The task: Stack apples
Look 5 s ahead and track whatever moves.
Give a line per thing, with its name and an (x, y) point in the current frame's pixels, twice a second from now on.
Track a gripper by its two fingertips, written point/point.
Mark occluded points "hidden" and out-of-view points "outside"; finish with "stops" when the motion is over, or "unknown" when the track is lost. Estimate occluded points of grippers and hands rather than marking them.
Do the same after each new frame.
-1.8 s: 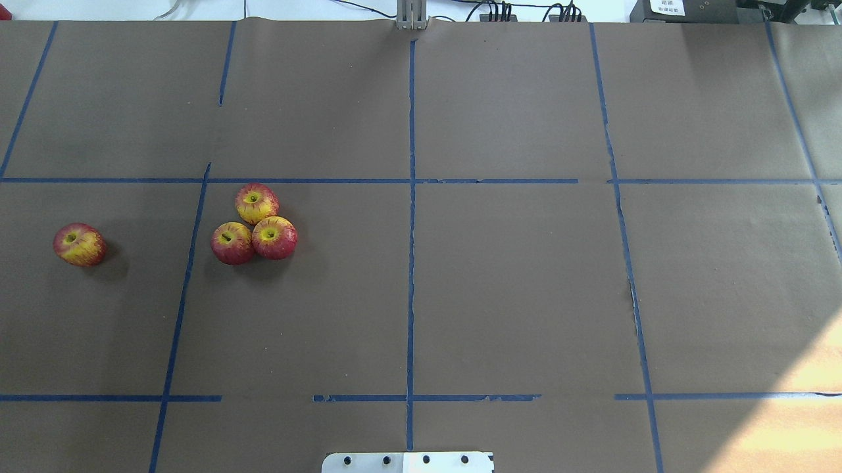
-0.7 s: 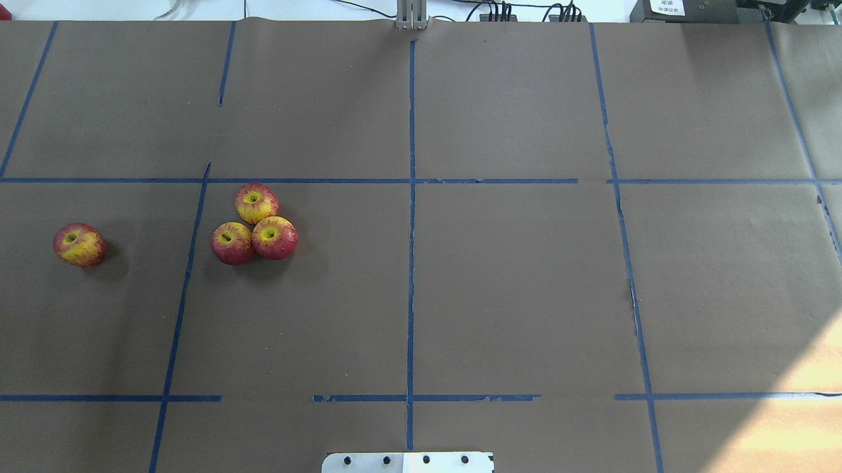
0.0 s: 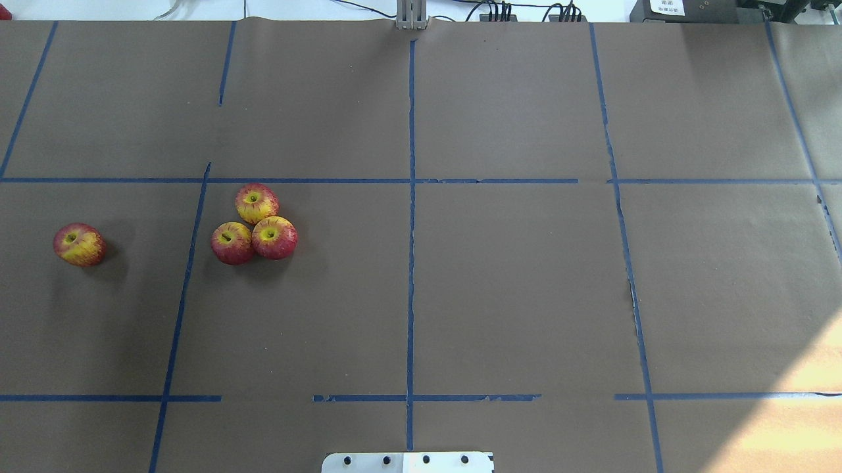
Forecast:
red-yellow apple: (79, 244) (79, 244) (79, 244) (79, 244) (80, 244) (89, 235) (125, 214) (189, 207) (236, 213) (242, 215) (242, 218)
black robot gripper: outside (91, 235)/(39, 243) (99, 237)/(48, 245) (105, 240)/(54, 248) (109, 244)/(59, 250) (117, 236)/(67, 243) (152, 212)/(101, 221) (216, 205)/(167, 214) (262, 210)/(214, 219) (268, 213)/(220, 222) (268, 215)/(220, 224)

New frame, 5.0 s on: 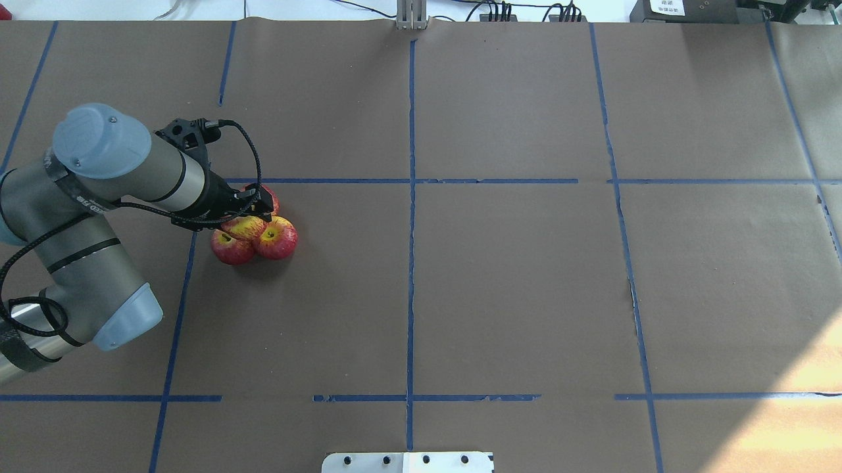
black robot gripper: (268, 215)/(220, 225) (272, 217)/(221, 229) (272, 212)/(219, 225) (217, 191)/(163, 201) outside outside outside outside outside outside outside

